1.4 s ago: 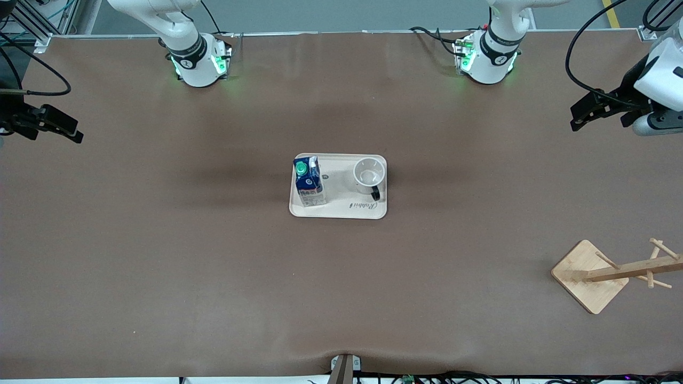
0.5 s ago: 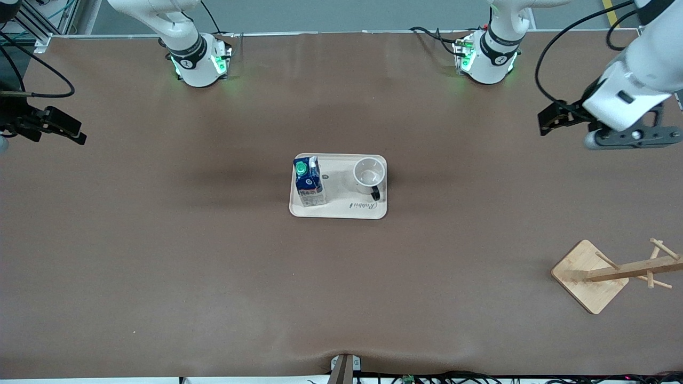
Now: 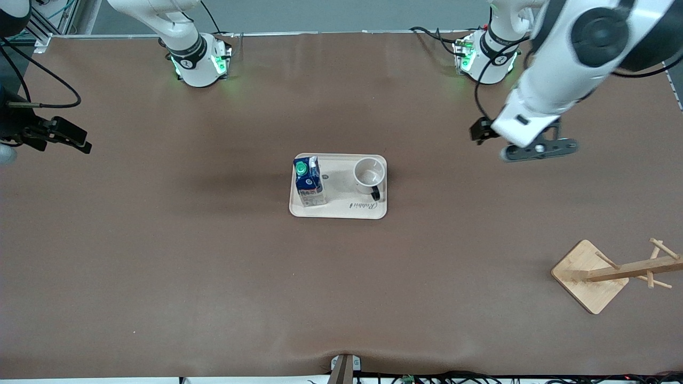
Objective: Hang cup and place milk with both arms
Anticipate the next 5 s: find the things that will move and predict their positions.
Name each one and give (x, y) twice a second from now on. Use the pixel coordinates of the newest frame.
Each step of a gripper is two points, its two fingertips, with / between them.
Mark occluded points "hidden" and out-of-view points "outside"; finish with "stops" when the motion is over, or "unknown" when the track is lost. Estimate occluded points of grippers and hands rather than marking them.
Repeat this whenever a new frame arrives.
white smiley mug with black handle: (369, 175) (369, 175) (369, 175) (369, 175) (369, 176) (393, 179) (449, 183) (505, 186) (589, 180) (630, 190) (640, 205)
robot's left gripper: (477, 142)/(516, 137) (419, 157)/(452, 152) (385, 169)/(414, 165) (377, 173)/(399, 168) (376, 171)/(384, 169) (381, 177)/(382, 177) (433, 181)/(435, 181) (531, 184)/(534, 184) (626, 179)/(629, 180) (666, 194)/(670, 195) (670, 213)/(673, 214)
robot's right gripper: (47, 147)/(89, 150) (93, 171)/(130, 172) (94, 160)/(128, 163) (157, 157)/(195, 153) (190, 161)/(227, 153) (228, 163)/(264, 156) (265, 167)/(298, 158) (289, 169)/(321, 161) (292, 170)/(323, 162) (291, 172)/(322, 164) (301, 172)/(320, 166)

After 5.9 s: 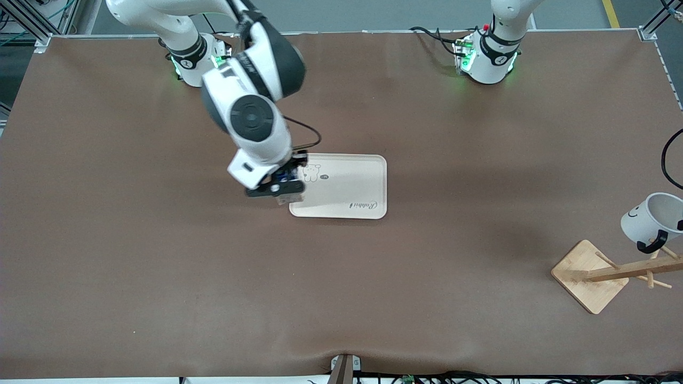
blue and white milk carton: (287, 183) (211, 191) (142, 199) (132, 199) (137, 195) stops
white smiley mug with black handle: (653, 221) (659, 226) (638, 255) (636, 255) (643, 244) (643, 243) (642, 244) (641, 245) stops
robot's left gripper: (682, 227)/outside outside (681, 223)/outside (656, 196)/outside (625, 176)/(671, 176) (609, 155)/(660, 153) (621, 148)/(674, 143) (624, 137)/(675, 131) (616, 126)/(667, 121) (599, 124)/(649, 121) (582, 122)/(631, 121)
robot's right gripper: (274, 168)/(292, 166) (188, 175)/(208, 175) (112, 191)/(130, 191) (102, 191)/(120, 191) (112, 185)/(128, 185) (110, 183)/(133, 183) (105, 183)/(135, 183) (92, 176)/(124, 174) (68, 192)/(104, 189) (45, 195)/(85, 191) (36, 176)/(77, 171)

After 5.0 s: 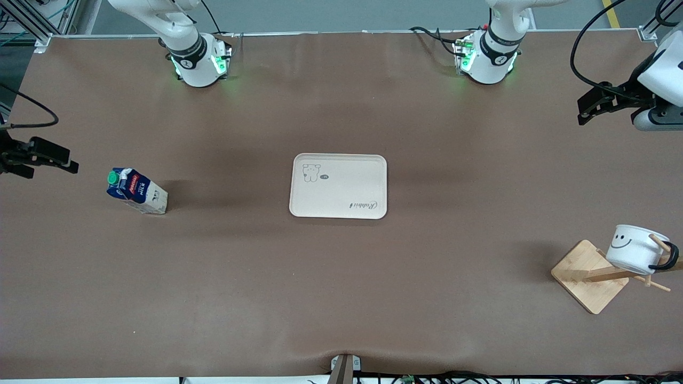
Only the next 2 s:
robot's right gripper: (35, 174)/(76, 169) (48, 149)/(88, 145) (52, 145)/(91, 140) (35, 144)/(78, 141) (26, 143)/(70, 140)

